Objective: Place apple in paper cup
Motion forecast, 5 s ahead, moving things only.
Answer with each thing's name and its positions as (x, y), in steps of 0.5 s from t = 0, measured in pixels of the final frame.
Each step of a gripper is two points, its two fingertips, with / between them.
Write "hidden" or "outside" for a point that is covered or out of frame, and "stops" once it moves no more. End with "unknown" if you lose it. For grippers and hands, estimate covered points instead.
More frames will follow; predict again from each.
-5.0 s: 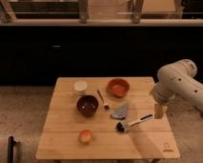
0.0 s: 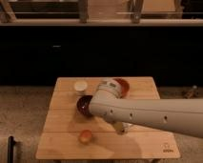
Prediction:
robot's right gripper: (118, 129)/(102, 108) (112, 127)/(97, 110) (107, 127)/(91, 110) (102, 125)/(87, 110) (98, 125)/(82, 111) (96, 124)/(81, 112) (93, 123)/(81, 114) (93, 126)/(79, 115) (96, 132)/(77, 117) (93, 136)/(76, 119) (92, 139)/(75, 122)

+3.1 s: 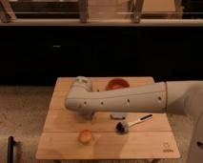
red apple: (85, 136) (85, 136) (85, 136) (85, 136) (85, 136) (85, 136) (85, 135) (85, 132) (85, 129) (85, 125) (85, 122)
robot's right gripper: (92, 123)/(81, 115) (95, 128)/(78, 115) (95, 133)/(77, 117) (93, 136)/(75, 120) (92, 139)/(75, 122) (92, 141)/(76, 124) (93, 142)/(77, 125) (91, 143)/(76, 126) (91, 144)/(76, 127) (91, 145)/(76, 129) (87, 139)/(81, 132)

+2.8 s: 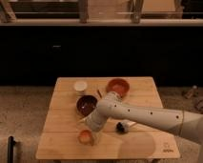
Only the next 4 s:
red apple: (85, 136) (85, 133) (85, 130) (85, 127) (85, 123) (85, 120) (85, 117) (85, 114) (85, 110)
robot's right gripper: (93, 142)/(77, 124) (91, 143)/(76, 125) (91, 144)/(76, 126) (92, 145)/(76, 128) (89, 141)/(79, 130) (85, 135)/(83, 133) (85, 130)/(84, 129) (86, 121)/(84, 119) (86, 112)/(85, 111)

